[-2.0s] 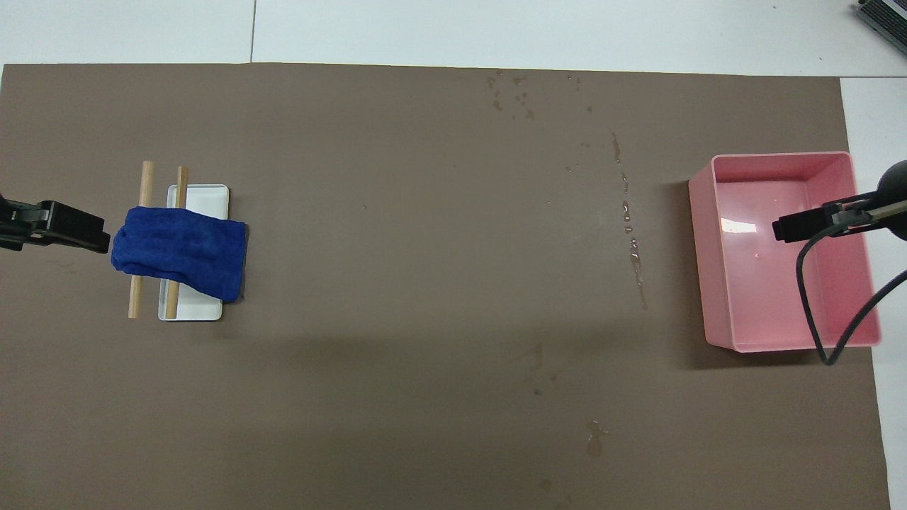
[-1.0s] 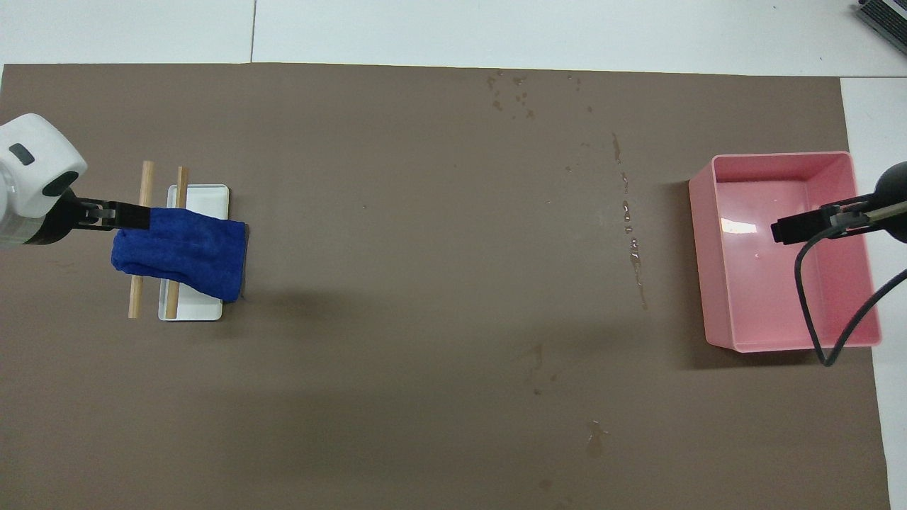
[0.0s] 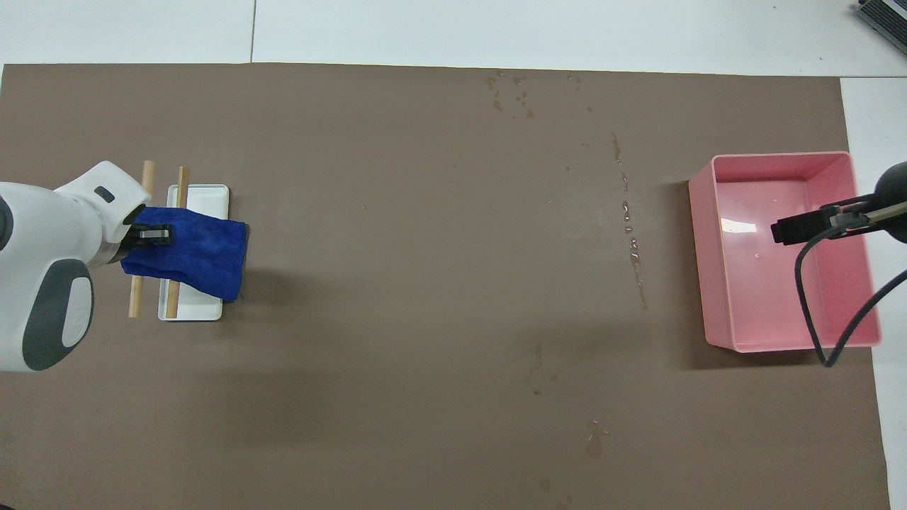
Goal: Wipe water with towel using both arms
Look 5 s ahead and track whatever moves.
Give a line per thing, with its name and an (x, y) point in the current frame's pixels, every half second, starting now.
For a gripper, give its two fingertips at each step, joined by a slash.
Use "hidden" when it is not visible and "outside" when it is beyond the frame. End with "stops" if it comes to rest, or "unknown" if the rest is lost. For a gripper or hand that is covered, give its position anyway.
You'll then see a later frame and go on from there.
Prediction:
blue towel: (183, 251) (174, 246) (177, 240) (310, 243) (412, 233) (467, 224) (502, 241) (538, 280) (540, 291) stops
robot's left gripper: (163, 234)/(123, 237) (137, 232)/(124, 232) (163, 222)/(151, 226) (279, 214)/(273, 226) (387, 209)/(387, 224) (436, 200)/(439, 215) (480, 222)/(483, 238) (528, 265)/(530, 281) (532, 290)/(533, 306) (535, 296)/(536, 312) (534, 293)/(535, 319)
robot's right gripper: (853, 216)/(779, 233) (853, 217)/(779, 233) (854, 221)/(780, 237) (849, 221)/(775, 238) (800, 218)/(735, 255) (704, 238)/(647, 288) (634, 249)/(583, 305) (582, 260)/(539, 319) (578, 266)/(540, 319) (566, 291)/(557, 303) (572, 293)/(564, 303)

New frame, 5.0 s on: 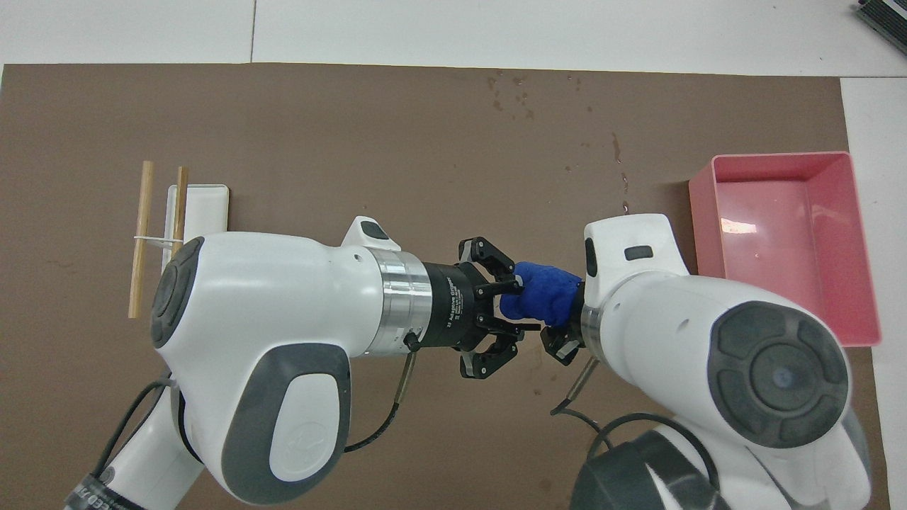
blue towel: (544, 293) (598, 285) (667, 283) (678, 302) (662, 309) (638, 282) (639, 242) (649, 207) (636, 181) (624, 169) (616, 169)
robot's left gripper: (533, 291)/(534, 320) (428, 210)/(429, 285) (315, 161)/(294, 227) (256, 197)/(197, 233) (184, 242)/(108, 244) (167, 245)/(92, 246) (125, 238)/(50, 240) (119, 238)/(44, 240) (94, 243)/(10, 242) (102, 246)/(19, 245) (104, 248)/(22, 247)
robot's right gripper: (574, 292)/(566, 302) (631, 284)/(624, 293) (695, 283)/(688, 292) (705, 311)/(698, 318) (687, 316)/(680, 323) (657, 285)/(650, 290) (663, 241)/(656, 247) (670, 205)/(663, 211) (658, 177)/(651, 183) (645, 163)/(639, 169) (629, 176)/(622, 180)

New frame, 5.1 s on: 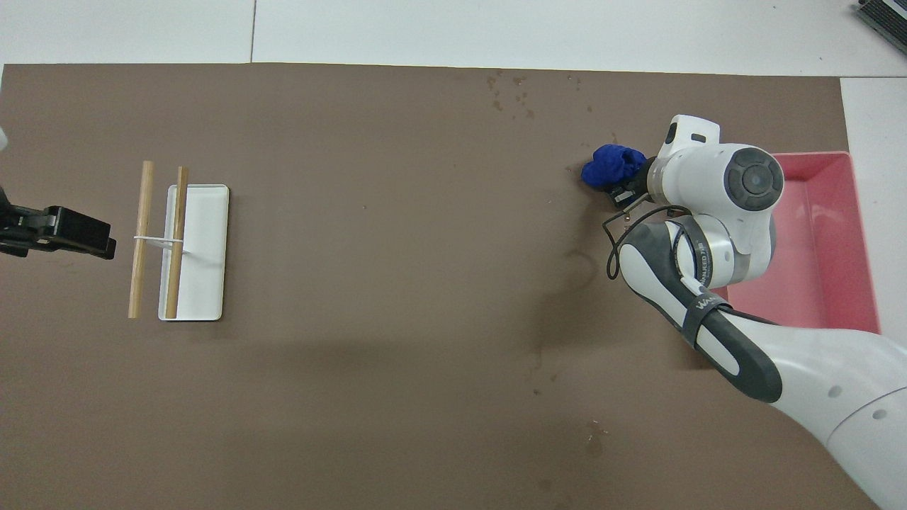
blue towel: (615, 170) (617, 187) (618, 204) (619, 229) (621, 256) (621, 279) (622, 288) (627, 287) (650, 282) (691, 272) (757, 253)
robot's left gripper: (104, 248)/(22, 247) (104, 248)/(22, 247) (87, 244)/(4, 246) (86, 246)/(3, 248) (86, 246)/(3, 248) (89, 248)/(7, 250) (111, 252)/(30, 251) (110, 256)/(29, 259) (108, 253)/(27, 257) (108, 239)/(27, 243) (105, 241)/(24, 245)
robot's right gripper: (629, 177)/(622, 181) (630, 197)/(623, 201) (632, 222)/(625, 226) (633, 250)/(626, 254) (634, 279)/(627, 282) (633, 303)/(626, 306) (634, 312)/(627, 314) (639, 308)/(632, 311) (668, 299)/(660, 302) (705, 294)/(696, 298) (781, 268)/(772, 274)

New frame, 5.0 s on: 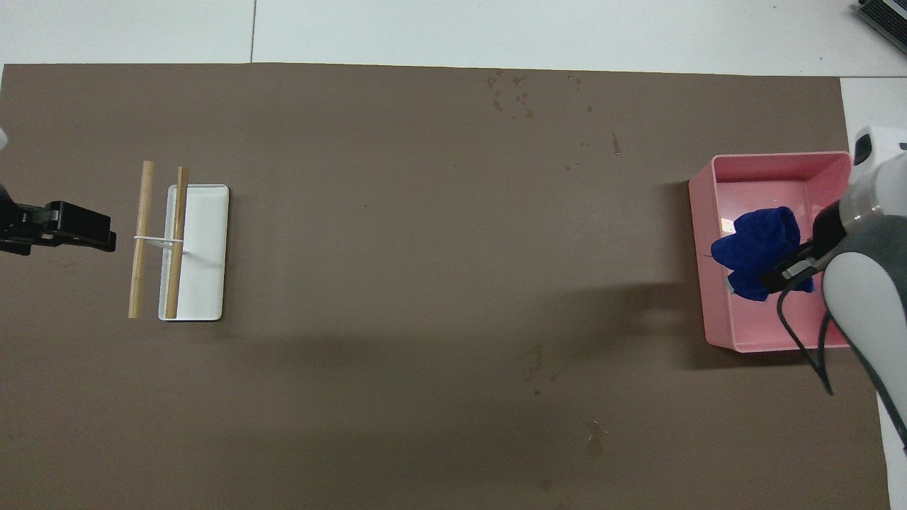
blue towel: (761, 252) (799, 223) (779, 221) (762, 232) (754, 242) stops
robot's right gripper: (787, 267)/(777, 273) (844, 232)/(835, 240) (797, 224)/(789, 230) (816, 221)/(785, 248) (841, 190)/(785, 232) (848, 207)/(779, 244) (846, 216)/(773, 247) (856, 209)/(780, 234) (852, 183)/(778, 208) (861, 201)/(788, 224) (871, 213)/(796, 234)

